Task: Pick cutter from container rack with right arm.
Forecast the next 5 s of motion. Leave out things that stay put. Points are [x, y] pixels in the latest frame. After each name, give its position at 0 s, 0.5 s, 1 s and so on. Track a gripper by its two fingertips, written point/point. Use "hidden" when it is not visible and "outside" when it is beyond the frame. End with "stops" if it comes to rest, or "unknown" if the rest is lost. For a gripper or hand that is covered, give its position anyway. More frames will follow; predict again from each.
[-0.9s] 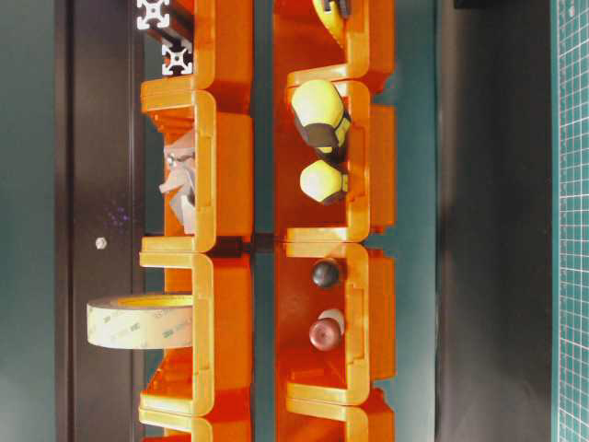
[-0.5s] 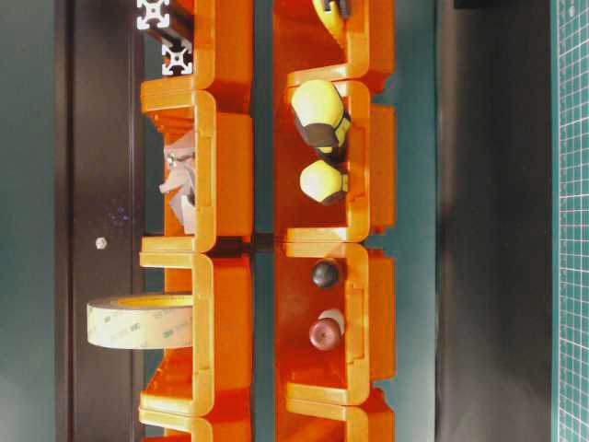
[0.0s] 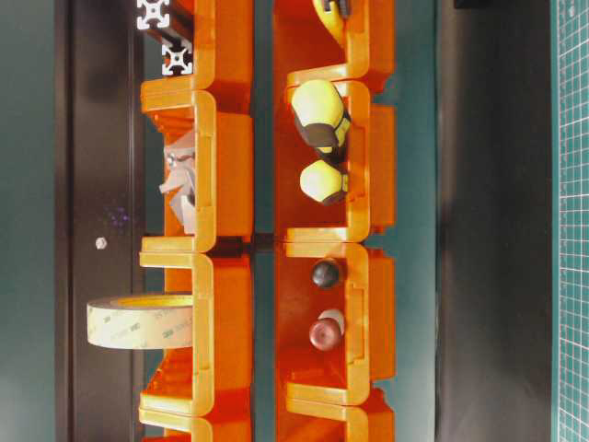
yellow utility cutter: [332, 15] [332, 15] [332, 15] [332, 15] [332, 15] [324, 14] [285, 11] [209, 6] [370, 111] [531, 215] [555, 222]
black robot gripper: outside outside outside outside [309, 11]/[324, 0] outside outside outside outside [501, 232]/[558, 195] [541, 251]/[584, 213]

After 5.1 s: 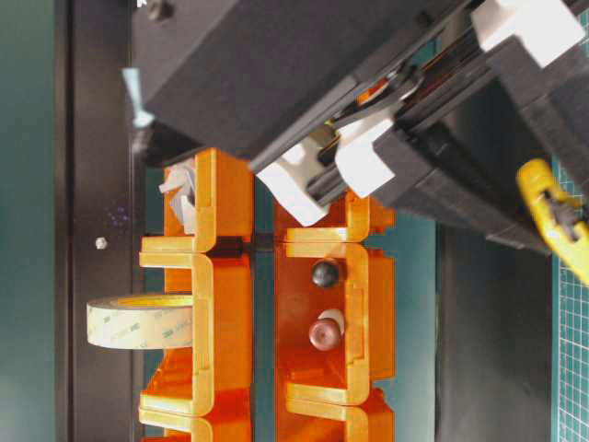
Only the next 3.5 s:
black robot gripper: [549, 250]/[587, 212] outside outside [247, 116]/[260, 81] outside outside outside outside

